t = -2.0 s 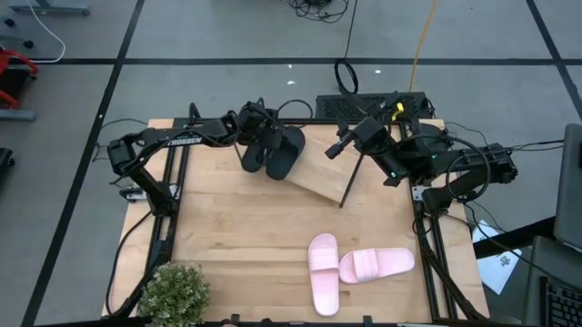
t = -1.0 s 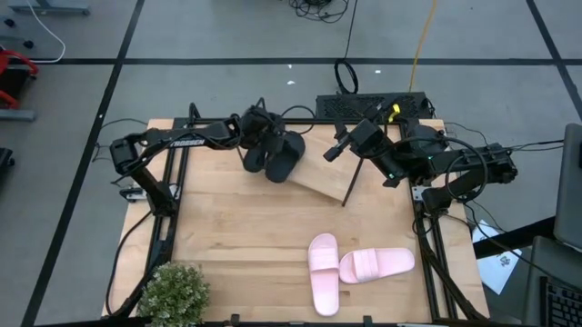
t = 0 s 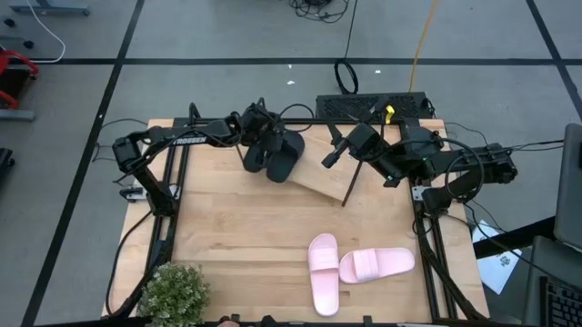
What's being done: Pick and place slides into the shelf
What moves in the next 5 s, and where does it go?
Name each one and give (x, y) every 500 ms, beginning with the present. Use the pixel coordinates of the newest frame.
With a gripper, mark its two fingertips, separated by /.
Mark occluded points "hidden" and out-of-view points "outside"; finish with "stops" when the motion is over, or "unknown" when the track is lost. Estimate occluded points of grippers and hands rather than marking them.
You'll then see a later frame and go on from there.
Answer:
robot's left gripper: (286, 143)/(286, 143) (285, 142)/(284, 144) (283, 143)/(283, 145) (282, 141)/(281, 145) (281, 140)/(280, 144) (283, 143)/(282, 148) (282, 152)/(282, 157) (254, 160)/(255, 167) (246, 195)/(246, 202) (255, 202)/(255, 209) (253, 201)/(254, 208)
robot's right gripper: (320, 110)/(329, 101) (319, 113)/(327, 103) (318, 114)/(326, 104) (317, 116)/(325, 106) (317, 116)/(325, 106) (317, 116)/(325, 106) (316, 119)/(324, 109) (310, 168)/(314, 157) (297, 250)/(298, 239) (326, 285)/(326, 275) (334, 287)/(335, 278)

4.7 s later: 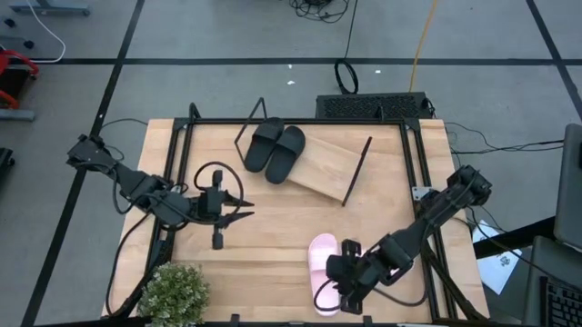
pink slide sandal: (324, 273) (324, 273) (324, 273) (324, 273) (324, 273) (324, 273) (323, 266) (318, 256) (307, 271) (285, 222) (296, 199)
robot's right gripper: (334, 290)/(334, 280) (331, 282)/(332, 273) (327, 274)/(327, 265) (326, 272)/(326, 263) (326, 272)/(326, 263) (327, 267)/(327, 259) (325, 259)/(325, 250) (322, 250)/(322, 246) (308, 253)/(308, 252) (292, 205)/(292, 205) (305, 159)/(305, 159)

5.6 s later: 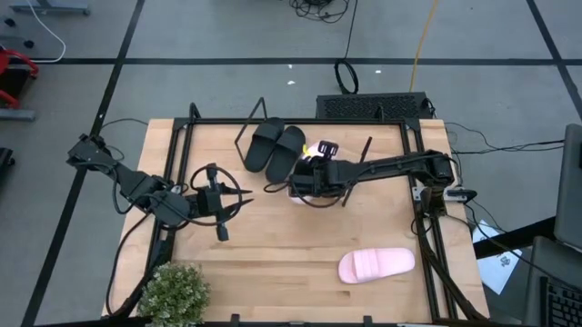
robot's right gripper: (316, 158)/(316, 158) (315, 153)/(315, 153) (314, 148)/(314, 148) (314, 149)/(314, 149) (314, 153)/(314, 153) (312, 152)/(312, 152) (311, 154)/(311, 153) (311, 156)/(312, 152) (313, 158)/(314, 152) (309, 157)/(312, 147) (299, 200)/(300, 187)

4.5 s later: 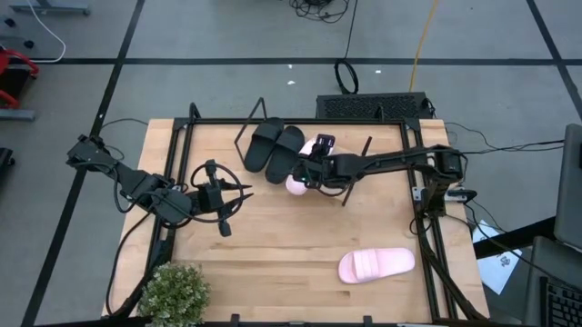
robot's left gripper: (252, 186)/(254, 193) (252, 186)/(254, 193) (252, 186)/(254, 193) (252, 187)/(254, 194) (254, 195)/(255, 202) (263, 213)/(264, 219) (264, 214)/(265, 221) (264, 214)/(265, 221) (264, 210)/(265, 217) stops
robot's right gripper: (309, 157)/(312, 147) (299, 200)/(300, 187) (337, 258)/(335, 244) (373, 282)/(376, 269) (364, 288)/(367, 275) (372, 283)/(375, 270) (376, 282)/(382, 272) (396, 273)/(399, 261) (383, 250)/(380, 237) (391, 249)/(382, 241) (383, 262)/(373, 256)

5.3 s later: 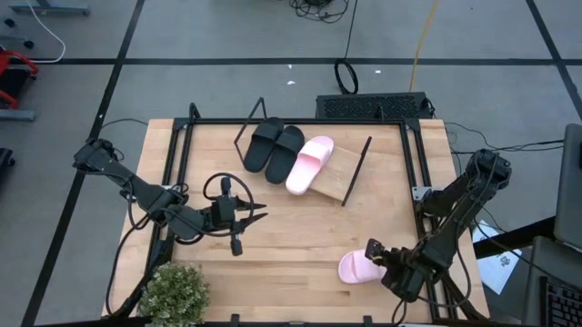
pink slide sandal: (376, 264) (376, 264) (373, 266) (370, 267) (354, 237) (333, 183) (319, 144) (316, 129) (313, 114) (318, 127) (325, 147)
robot's left gripper: (267, 206)/(268, 213) (267, 206)/(268, 213) (266, 204)/(268, 210) (266, 204)/(268, 210) (266, 204)/(268, 210) (263, 195)/(265, 202) (225, 140)/(229, 144) (196, 108)/(202, 111) (195, 101)/(201, 105) stops
robot's right gripper: (380, 264)/(370, 258) (375, 265)/(366, 260) (368, 265)/(362, 262) (367, 268)/(367, 268) (340, 256)/(340, 256) (328, 173)/(328, 173) (331, 118)/(331, 118) (331, 106)/(331, 106) (336, 85)/(336, 85) (328, 113)/(328, 113) (331, 137)/(331, 137)

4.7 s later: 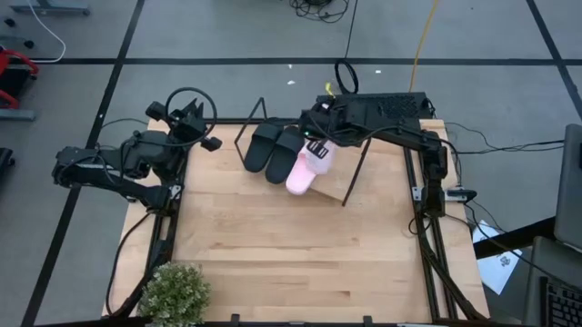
pink slide sandal: (322, 139) (327, 153) (331, 163) (334, 165) (336, 168) (339, 170) stops
robot's right gripper: (330, 124)/(330, 124) (334, 143)/(334, 143) (338, 150)/(338, 150) (340, 151)/(340, 151) (347, 157)/(347, 157) (352, 159)/(352, 159) (348, 157)/(348, 157) (348, 160)/(348, 160) (344, 155)/(344, 155) (346, 159)/(346, 159) (345, 160)/(345, 160)

